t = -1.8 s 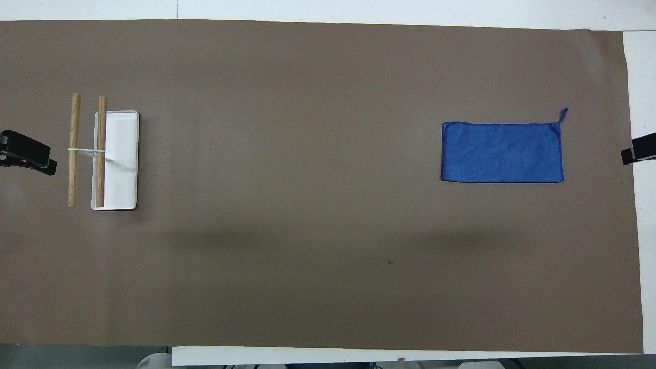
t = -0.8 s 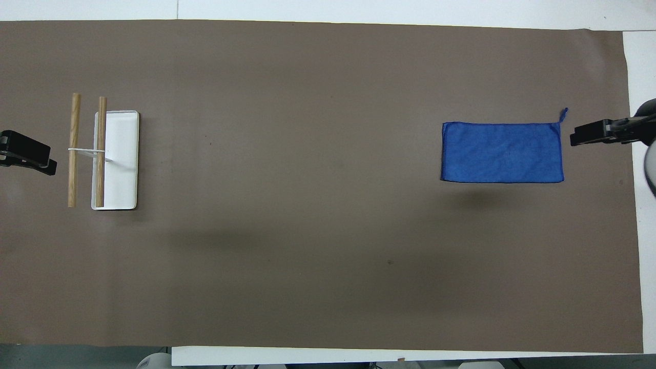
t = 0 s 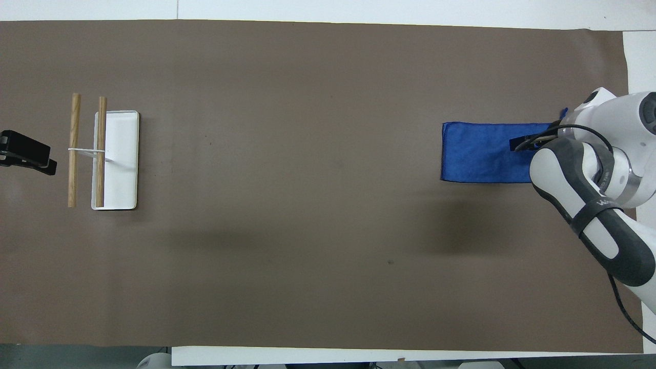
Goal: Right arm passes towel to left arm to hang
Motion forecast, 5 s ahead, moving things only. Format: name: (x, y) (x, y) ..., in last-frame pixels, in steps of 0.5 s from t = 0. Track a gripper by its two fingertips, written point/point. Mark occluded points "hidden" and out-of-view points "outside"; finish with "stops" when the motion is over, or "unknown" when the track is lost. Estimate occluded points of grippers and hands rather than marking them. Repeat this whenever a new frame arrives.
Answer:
blue towel: (502, 153) (502, 153) (503, 153) (481, 155) (384, 156) (294, 152) (234, 145) (205, 141) (197, 142) (194, 142) (200, 147)
robot's left gripper: (48, 167)/outside (48, 167)/outside (48, 167)/outside (48, 167)/outside (48, 169)/outside (102, 152)/(67, 192) (141, 130)/(145, 178) (159, 127)/(171, 173) (171, 129)/(183, 171) (180, 146)/(181, 149) (179, 146)/(180, 147)
robot's right gripper: (546, 143)/(511, 147) (533, 147)/(502, 151) (517, 147)/(514, 148) (497, 148)/(495, 148) (402, 151)/(400, 149) (299, 137)/(298, 134) (230, 124)/(230, 121) (219, 127)/(219, 124) (211, 128)/(210, 125) stops

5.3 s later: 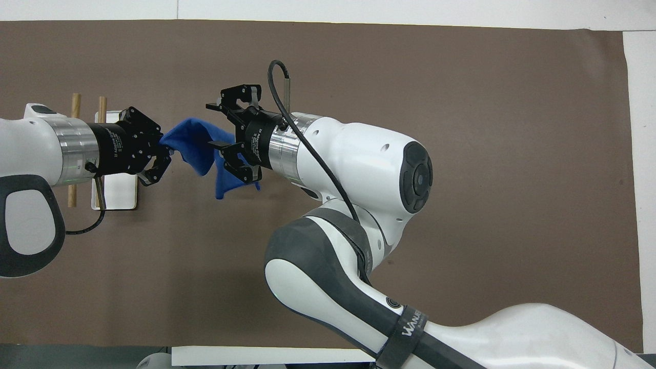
blue towel: (209, 152) (181, 152) (143, 160) (125, 153) (101, 131) (83, 120) (79, 125) (85, 133) (91, 138) (99, 139) (100, 139)
robot's left gripper: (178, 142)/(179, 144) (150, 131)/(150, 133) (118, 134)/(117, 135) (91, 129)/(90, 130) (58, 94)/(57, 95) (23, 85)/(23, 88) (15, 93)/(14, 96) (9, 120)/(8, 123) (4, 128)/(2, 131) (0, 127)/outside (12, 121)/outside
robot's right gripper: (212, 140)/(210, 108) (249, 140)/(231, 93) (354, 131)/(321, 113) (505, 148)/(464, 142) (587, 152)/(537, 146) (623, 150)/(568, 144) stops

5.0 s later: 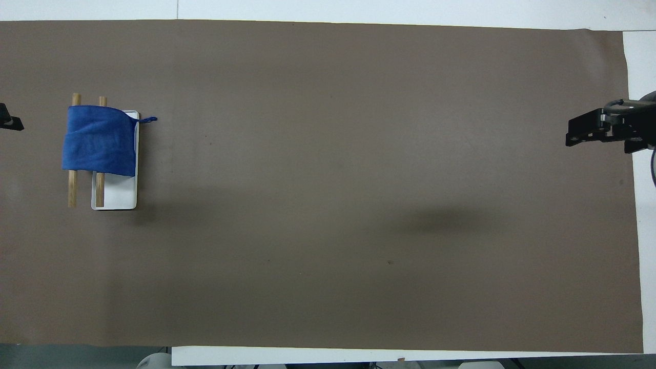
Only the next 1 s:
robot's left gripper: (12, 121)/outside (41, 155)/outside (61, 166)/(1, 169)

